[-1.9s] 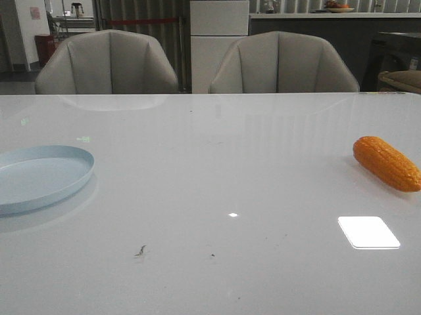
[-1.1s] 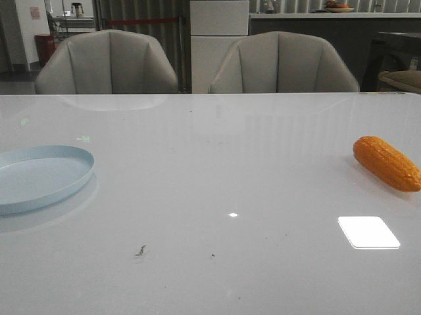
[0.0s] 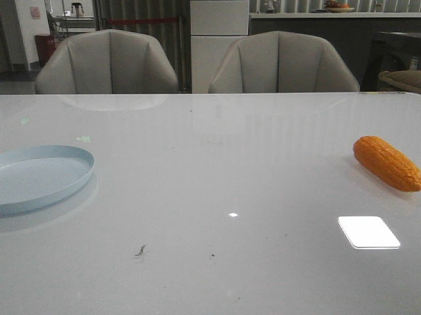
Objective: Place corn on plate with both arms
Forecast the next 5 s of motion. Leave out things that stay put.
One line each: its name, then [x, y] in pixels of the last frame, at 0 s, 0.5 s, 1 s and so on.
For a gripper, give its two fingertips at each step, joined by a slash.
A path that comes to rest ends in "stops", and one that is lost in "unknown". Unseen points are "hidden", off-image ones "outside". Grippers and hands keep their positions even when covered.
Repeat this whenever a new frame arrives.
light blue plate: [28, 179] [28, 179] [28, 179] [28, 179] [28, 179] [28, 179] [28, 179] [36, 156] [70, 95] [159, 47] [205, 104]
robot's left gripper: outside outside outside outside outside outside outside outside [4, 81]/[12, 78] [111, 51]/[117, 46] [154, 102]/[161, 100]

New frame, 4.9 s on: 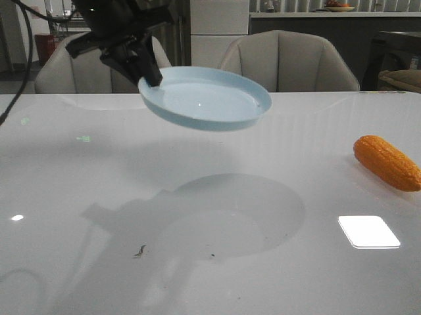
light blue plate: [205, 98] [210, 150] [214, 182] stops
orange corn cob: [387, 163] [387, 163] [387, 163] [387, 163] [387, 163] [387, 163] [387, 163] [387, 163] [387, 163] [387, 158] [380, 144]
robot's left gripper: [151, 92]/[158, 90] [159, 170]/[166, 169] [150, 176]/[168, 173] [136, 73]/[154, 73] outside outside outside outside stops
robot's right gripper: outside outside outside outside outside outside outside [389, 60]/outside [374, 139]/[417, 136] [368, 164]/[407, 162] [357, 146]/[387, 145]

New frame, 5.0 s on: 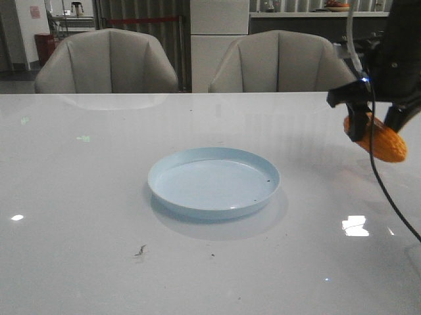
orange corn cob: [375, 137] [267, 91] [237, 143] [232, 166] stops
robot's right gripper: [352, 138]/[381, 137] [246, 91]/[273, 87] [205, 146]/[232, 139] [204, 178]/[236, 170] [199, 51]/[234, 47] outside outside outside stops

